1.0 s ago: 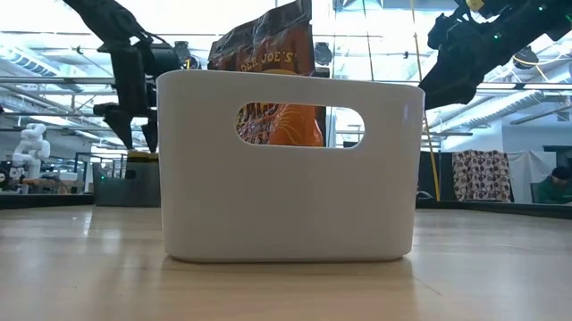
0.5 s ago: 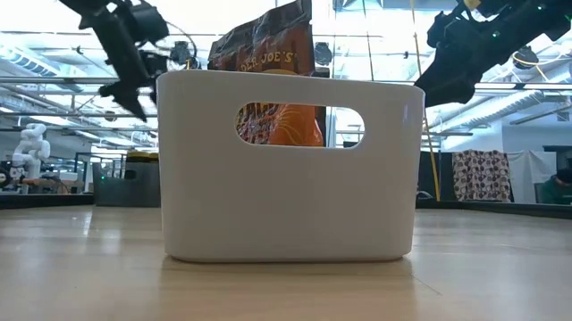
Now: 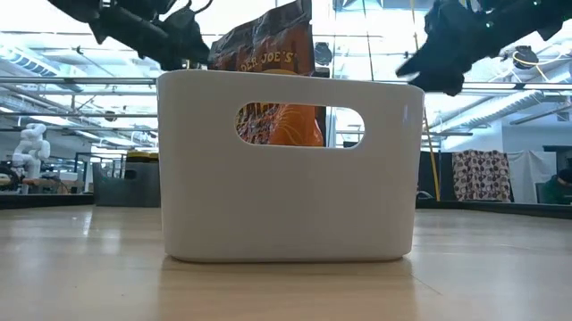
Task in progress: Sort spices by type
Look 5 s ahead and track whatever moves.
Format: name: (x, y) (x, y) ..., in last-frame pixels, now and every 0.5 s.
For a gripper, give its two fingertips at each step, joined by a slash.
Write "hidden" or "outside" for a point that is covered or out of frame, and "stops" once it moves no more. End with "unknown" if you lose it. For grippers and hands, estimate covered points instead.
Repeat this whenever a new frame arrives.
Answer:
robot's left gripper: (217, 88)/(224, 68) (244, 15)/outside (226, 22)/outside (191, 40)/(183, 24) (178, 60)/(177, 57) (160, 68)/(160, 67) (159, 89)/(159, 88) (158, 114)/(157, 113) stops
robot's right gripper: (397, 75)/(400, 92) (377, 40)/(378, 62) (385, 34)/(385, 35) (413, 75)/(413, 76) (424, 100)/(424, 100) (432, 110)/(432, 110) (438, 117)/(438, 117) stops

